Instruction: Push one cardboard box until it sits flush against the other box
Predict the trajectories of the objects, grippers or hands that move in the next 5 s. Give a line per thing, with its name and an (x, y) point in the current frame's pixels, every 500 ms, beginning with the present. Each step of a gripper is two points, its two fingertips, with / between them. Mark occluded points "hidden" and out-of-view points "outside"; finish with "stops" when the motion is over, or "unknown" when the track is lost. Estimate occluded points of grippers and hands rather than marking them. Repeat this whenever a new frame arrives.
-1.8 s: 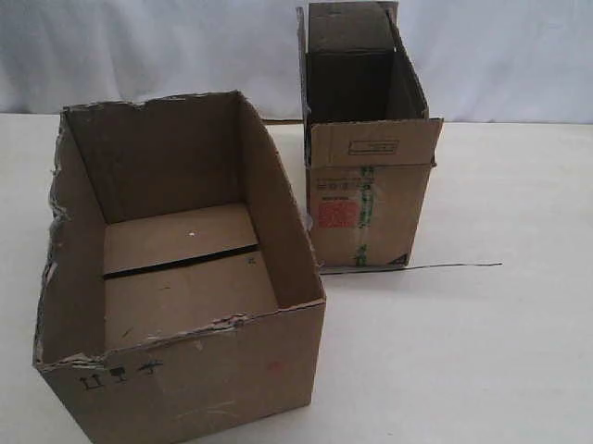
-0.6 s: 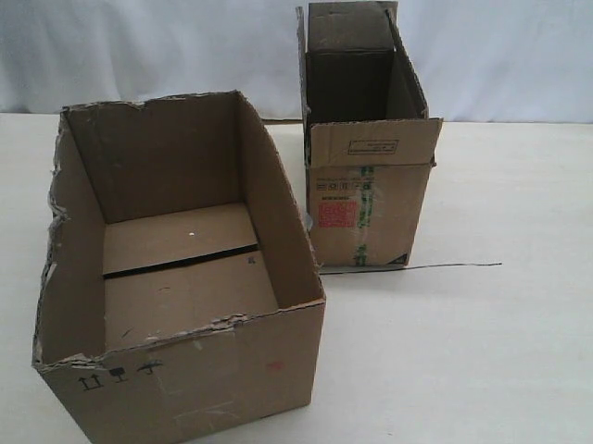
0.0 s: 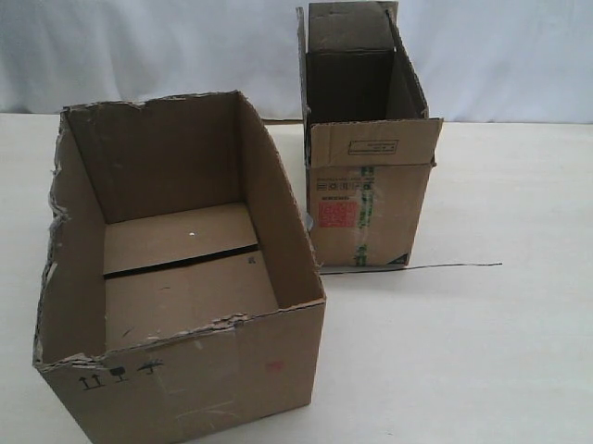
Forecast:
wide cardboard box: (176, 267) (176, 267) (176, 267) (176, 267) (176, 267) (176, 255) (173, 203) (172, 176) (175, 162) (167, 148) (163, 148)
robot's left gripper: outside outside outside outside outside (174, 391)/(174, 391) (164, 261)/(164, 261) (173, 240)/(173, 240) (188, 222)/(188, 222) (178, 193)/(178, 193) (172, 164)/(172, 164)

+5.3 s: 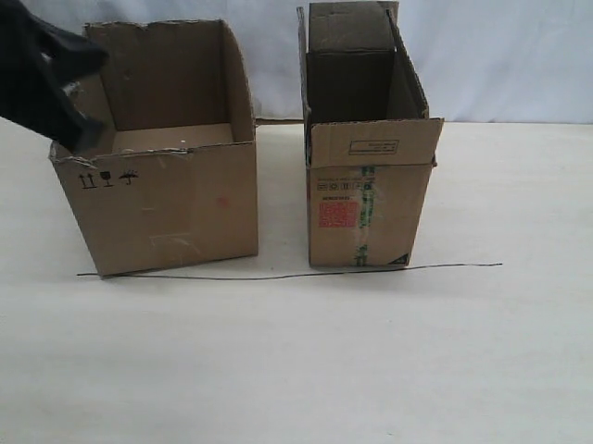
wide cardboard box: (160, 148) (160, 148) (160, 148) (160, 148) (160, 148) (188, 144) (209, 145) (210, 147) (210, 147) (210, 147) (217, 147)
narrow green-taped cardboard box: (364, 137) (364, 137) (364, 137) (364, 137) (364, 137) (364, 137) (376, 137) (374, 137) (375, 137) (375, 137) (381, 137)
robot's left gripper: (84, 46)/(84, 46) outside outside (3, 120)/(3, 120) (96, 130)/(96, 130) (144, 128)/(144, 128) (164, 127)/(164, 127) (114, 122)/(114, 122) (110, 159)/(110, 159) (111, 179)/(111, 179) (134, 160)/(134, 160)

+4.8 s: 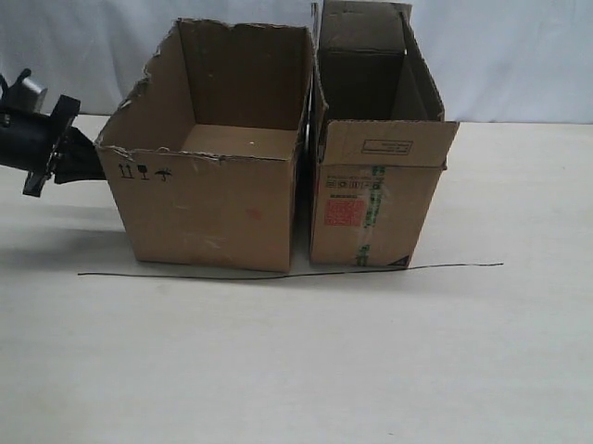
wide cardboard box: (210, 147) (227, 146) (235, 146) stops
narrow green-taped cardboard box: (375, 137) (389, 137) stops
robot's left gripper: (126, 175)/(126, 175) (153, 161)/(153, 161) (154, 161)/(154, 161) (31, 104)/(31, 104) outside outside outside outside outside outside outside

